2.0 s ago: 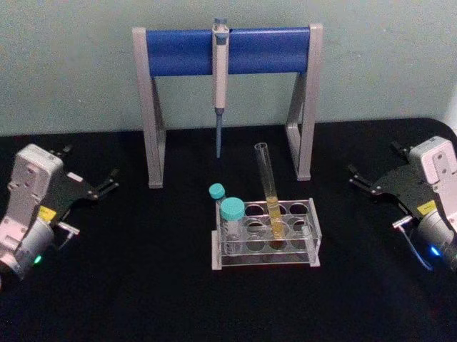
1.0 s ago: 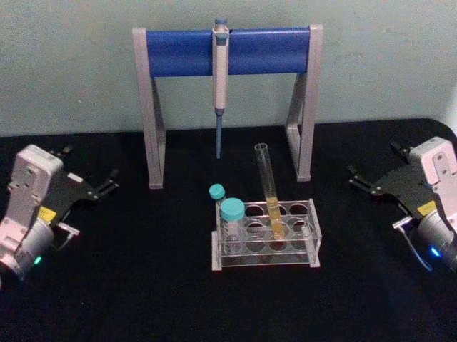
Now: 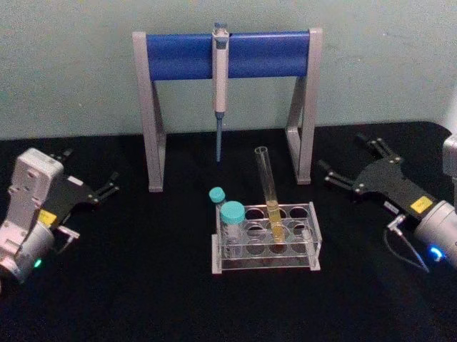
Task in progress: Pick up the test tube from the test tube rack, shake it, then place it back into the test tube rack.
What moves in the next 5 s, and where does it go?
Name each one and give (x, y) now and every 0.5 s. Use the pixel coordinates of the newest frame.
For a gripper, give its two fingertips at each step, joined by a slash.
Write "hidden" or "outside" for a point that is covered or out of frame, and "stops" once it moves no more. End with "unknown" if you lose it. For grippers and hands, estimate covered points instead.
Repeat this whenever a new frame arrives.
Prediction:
glass test tube with yellow liquid: (270, 192) (270, 192) (270, 192) (270, 192) (270, 192) (270, 192) (270, 192) (271, 191) (271, 190) (277, 171) (285, 148)
robot's right gripper: (322, 167)/(357, 141) (280, 190)/(310, 159) (261, 192)/(289, 163) (257, 188)/(285, 159) (253, 188)/(281, 160) (254, 188)/(281, 161) (259, 182)/(275, 165) (265, 177)/(271, 171) (265, 177)/(272, 171) (274, 151)/(281, 145) (298, 105)/(306, 99)

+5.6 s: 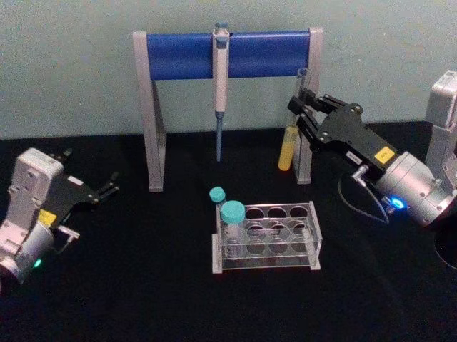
glass test tube with yellow liquid: (294, 120) (302, 131) (310, 143) (298, 116) (279, 130) (294, 132) (296, 122) (282, 131) (305, 139) (301, 125) (287, 130)
robot's right gripper: (295, 103)/(303, 97) (281, 117)/(288, 110) (312, 128)/(318, 121) (299, 103)/(307, 97) (282, 113)/(288, 107) (307, 128)/(313, 121) (294, 104)/(302, 97) (280, 117)/(286, 111) (310, 123)/(316, 116) (296, 101)/(304, 94) (290, 111)/(296, 105)

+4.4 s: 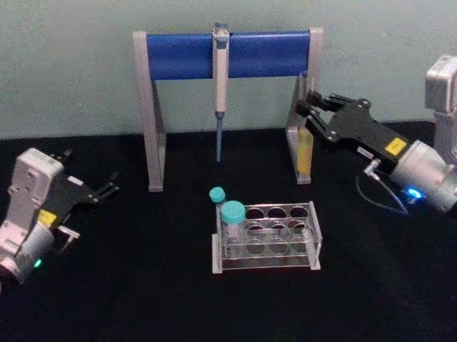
glass test tube with yellow liquid: (305, 124) (291, 128) (296, 135) (295, 144) (289, 154) (281, 167) (276, 174) (274, 182) (273, 188) (273, 192) (273, 195)
robot's right gripper: (302, 106)/(310, 99) (286, 104)/(292, 98) (302, 118)/(308, 112) (295, 125)/(301, 118) (287, 143)/(293, 136) (280, 156)/(286, 149) (274, 161)/(280, 154) (271, 170)/(276, 163) (270, 176)/(275, 169) stops

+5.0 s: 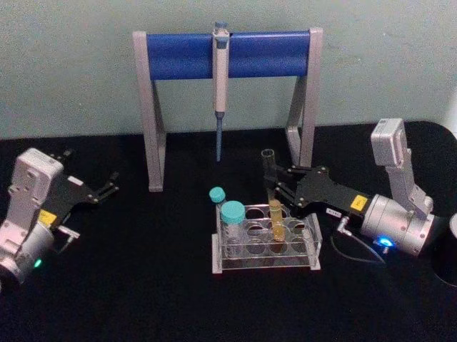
robot's right gripper: (269, 180)/(274, 173) (266, 182)/(275, 170) (260, 189)/(281, 163) (263, 182)/(288, 151) (324, 121)/(366, 100) (342, 162)/(385, 144) (339, 174)/(381, 156) stops

